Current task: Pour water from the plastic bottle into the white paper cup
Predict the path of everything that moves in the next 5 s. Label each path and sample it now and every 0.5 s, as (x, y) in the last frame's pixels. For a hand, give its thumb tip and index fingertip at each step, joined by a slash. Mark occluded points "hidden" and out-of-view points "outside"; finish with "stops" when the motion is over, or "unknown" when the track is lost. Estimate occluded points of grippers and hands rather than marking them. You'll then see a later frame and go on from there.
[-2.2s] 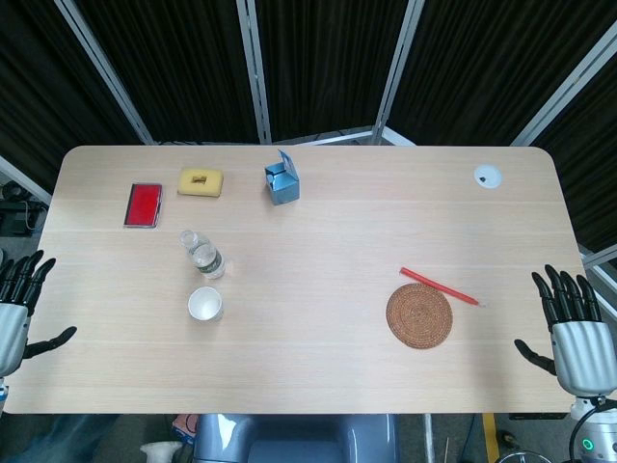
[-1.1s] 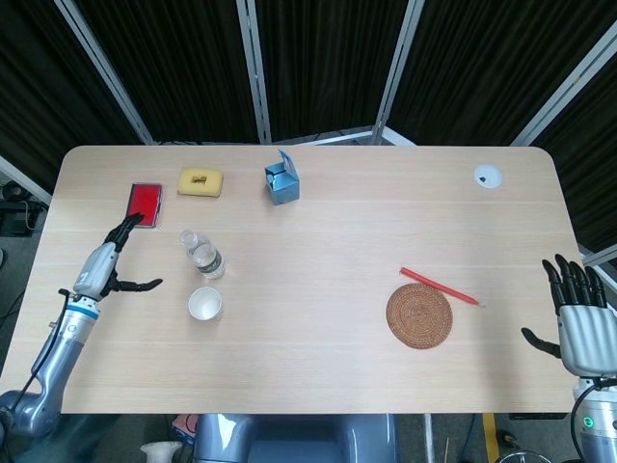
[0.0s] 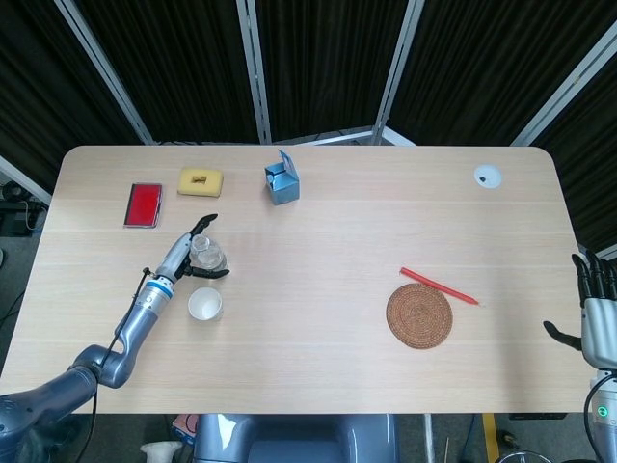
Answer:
clear plastic water bottle: (208, 255) (211, 253) (201, 244) (160, 243) (127, 261) (145, 271) (163, 272) (165, 271) (159, 267) stops
left robot hand: (228, 271)/(217, 215) (231, 263)/(230, 235) (220, 253)/(222, 240) (178, 256)/(177, 235) (136, 275)/(138, 244) (144, 286)/(156, 253) (161, 288)/(177, 254) (161, 287)/(180, 255) (155, 284)/(176, 253) stops
right robot hand: (544, 322)/(573, 255) (545, 323)/(573, 255) (544, 324)/(571, 256) (541, 325)/(568, 257) (542, 325)/(570, 257) (550, 324)/(583, 256) (557, 325)/(593, 257) stops

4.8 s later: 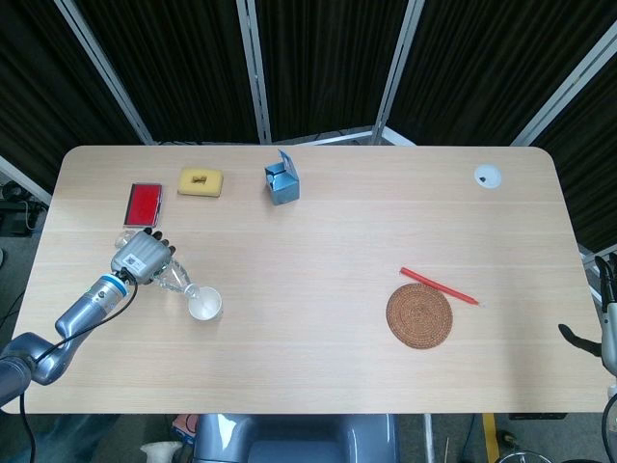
clear plastic water bottle: (156, 263) (156, 262) (157, 262) (158, 263) (164, 263) (176, 245) (201, 241) (207, 249) (209, 256) stops
left robot hand: (152, 282)/(174, 249) (152, 281)/(174, 249) (154, 282)/(176, 249) (155, 281)/(176, 248) (162, 277)/(178, 246) (191, 256)/(191, 234) (219, 248)/(220, 238) (225, 256)/(225, 246) (229, 267)/(225, 235) (227, 274)/(214, 219) (204, 270)/(195, 208)

